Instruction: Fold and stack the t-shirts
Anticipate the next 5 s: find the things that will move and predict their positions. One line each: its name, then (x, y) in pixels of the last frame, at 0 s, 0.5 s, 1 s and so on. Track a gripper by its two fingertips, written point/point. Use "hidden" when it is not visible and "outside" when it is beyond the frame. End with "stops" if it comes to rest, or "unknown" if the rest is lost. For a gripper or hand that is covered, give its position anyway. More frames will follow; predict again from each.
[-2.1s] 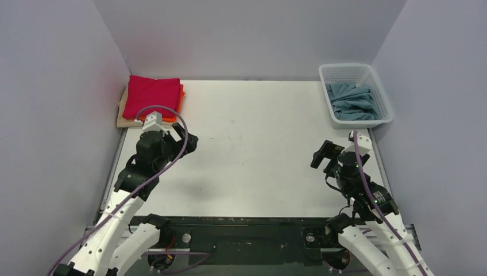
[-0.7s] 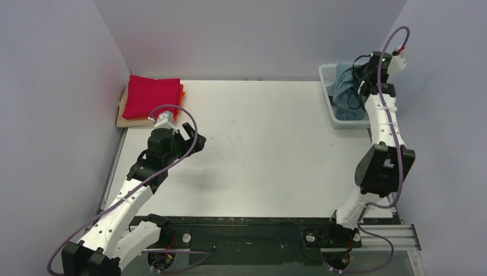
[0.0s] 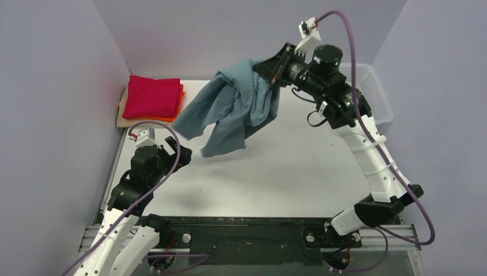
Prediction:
blue-grey t-shirt: (232, 107) (243, 162) (243, 162) (243, 162) (248, 161) (254, 161) (257, 164) (258, 164) (257, 162) (254, 151) (255, 139)
robot's left gripper: (172, 160)/(190, 150) (169, 172)/(187, 160) (169, 180)/(185, 165) (172, 187)/(186, 171) (178, 187)/(191, 171) (202, 192)/(216, 182) (223, 191)/(239, 192) (219, 185)/(237, 185) (230, 180)/(230, 180) (182, 139)/(182, 139) (135, 92)/(135, 92)
robot's right gripper: (255, 61)/(255, 61) (295, 127)/(317, 133) (212, 193)/(226, 183) (211, 192)/(222, 184) (229, 185)/(229, 185) (255, 174)/(255, 174) (257, 178)/(257, 178) (258, 179)/(258, 179) (265, 177)/(265, 177) (311, 159)/(311, 159) (340, 104)/(340, 104)

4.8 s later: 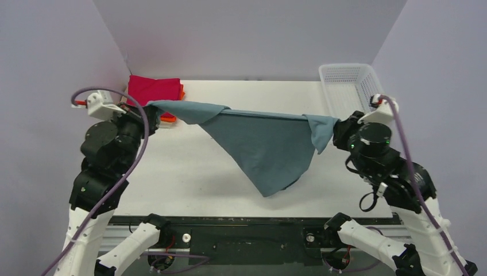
blue-grey t-shirt: (257, 141) (249, 136) (247, 133) (247, 130) (249, 142) (251, 154) (252, 154) (254, 146) (266, 125) (256, 137) (259, 85)
robot's left gripper: (152, 105)/(152, 105) (119, 87)/(119, 87) (165, 75)/(165, 75) (180, 131)/(180, 131) (174, 176)/(189, 163) (193, 187)/(208, 177) (200, 182)/(200, 182) (178, 134)/(178, 134) (128, 89)/(128, 89) (141, 69)/(141, 69) (152, 39)/(152, 39)
robot's right gripper: (332, 117)/(332, 117) (336, 98)/(336, 98) (312, 87)/(312, 87) (297, 148)/(298, 147) (286, 171)/(305, 171) (273, 155)/(286, 155) (281, 154)/(281, 154) (307, 115)/(307, 115) (361, 87)/(361, 87) (351, 83)/(351, 83) (335, 54)/(335, 54)

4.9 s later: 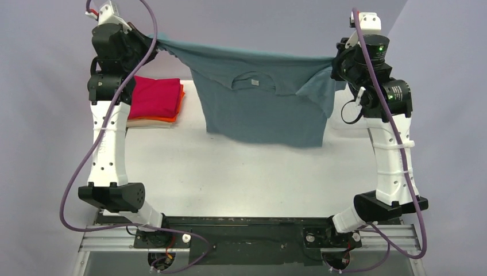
blue-grey t-shirt: (260, 91) (251, 115) (243, 162) (243, 162) (244, 161) (257, 156) (261, 161) (260, 161) (256, 160) (244, 161) (241, 161)
robot's left gripper: (153, 41)/(153, 41) (159, 113)/(159, 113) (160, 144)/(176, 133) (200, 166)/(218, 158) (195, 179)/(213, 169) (211, 132)/(228, 125) (230, 122)/(248, 122) (216, 157)/(235, 154) (191, 165)/(208, 155) (177, 142)/(196, 132) (186, 137)/(204, 131)
robot's right gripper: (334, 53)/(334, 53) (316, 126)/(316, 126) (306, 147)/(325, 145) (278, 134)/(296, 133) (278, 139)/(293, 141) (271, 174)/(288, 177) (254, 178)/(271, 177) (290, 164)/(308, 168) (288, 168)/(305, 173) (280, 153)/(297, 159) (275, 139)/(292, 143)

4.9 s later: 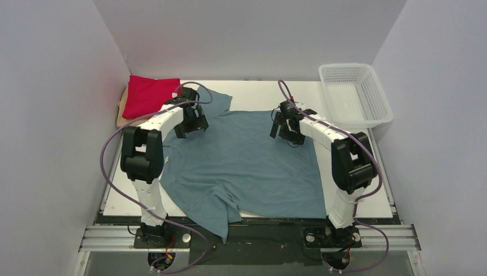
blue-grey t-shirt: (240, 162) (243, 155) (246, 145) (247, 145) (247, 145) (247, 145) (247, 145) (247, 145) (247, 145) (247, 148) (248, 149)
robot's left gripper: (186, 137)/(204, 130) (193, 128)/(211, 122) (204, 109)/(221, 104) (201, 110)/(219, 106) (195, 175)/(218, 171) (184, 226)/(200, 220) (194, 219)/(194, 219) (198, 210)/(198, 210) (198, 213)/(198, 213) (196, 226)/(196, 226) (205, 224)/(205, 224)
robot's right gripper: (275, 136)/(292, 140) (285, 134)/(300, 141) (293, 117)/(307, 125) (293, 119)/(310, 125) (301, 156)/(321, 164) (308, 174)/(328, 183) (310, 173)/(329, 182) (317, 183)/(331, 194) (321, 184)/(327, 190) (325, 191)/(325, 191) (324, 191)/(324, 191)

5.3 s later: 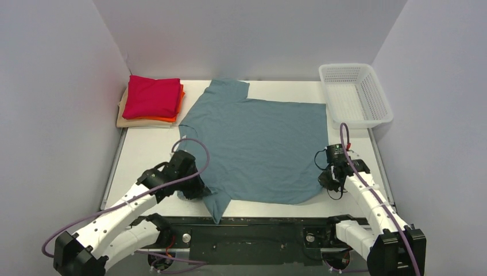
blue-grey t-shirt: (249, 149) (249, 141) (249, 135) (249, 133) (249, 133) (248, 135) (248, 148) (249, 159) stops
robot's left gripper: (210, 192)/(210, 192) (209, 155)/(209, 155) (206, 133)/(206, 133) (204, 121)/(212, 117) (194, 124)/(209, 116) (193, 156)/(208, 146) (188, 179)/(203, 167) (185, 193)/(200, 180) (187, 187)/(202, 173) (182, 192)/(197, 179) (182, 192)/(197, 178)
robot's right gripper: (321, 182)/(321, 182) (323, 164)/(323, 164) (327, 154)/(327, 154) (326, 148)/(328, 150) (322, 145)/(335, 155) (297, 158)/(311, 164) (300, 170)/(313, 177) (300, 176)/(314, 184) (232, 156)/(244, 160) (220, 160)/(232, 164) (215, 161)/(223, 163)

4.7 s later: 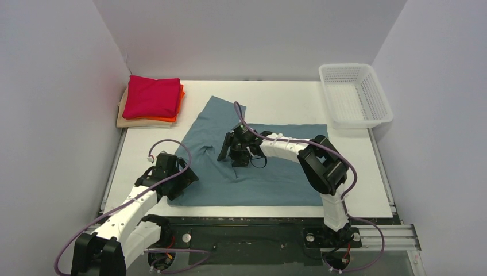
robot's left gripper: (182, 192)/(197, 179) (182, 192)/(197, 179) (182, 192)/(197, 179) (181, 192)/(197, 178) (193, 163)/(208, 151) (209, 149)/(226, 140) (192, 137)/(208, 126) (201, 81)/(218, 74) (207, 94)/(224, 93) (207, 103)/(221, 102) (214, 104)/(214, 104)
robot's right gripper: (219, 160)/(230, 163) (215, 161)/(217, 162) (227, 158)/(228, 158) (243, 144)/(251, 143) (271, 156)/(290, 160) (298, 181)/(316, 190) (306, 168)/(326, 178) (303, 127)/(322, 137) (304, 123)/(323, 132) (305, 127)/(324, 136) (305, 123)/(323, 132)

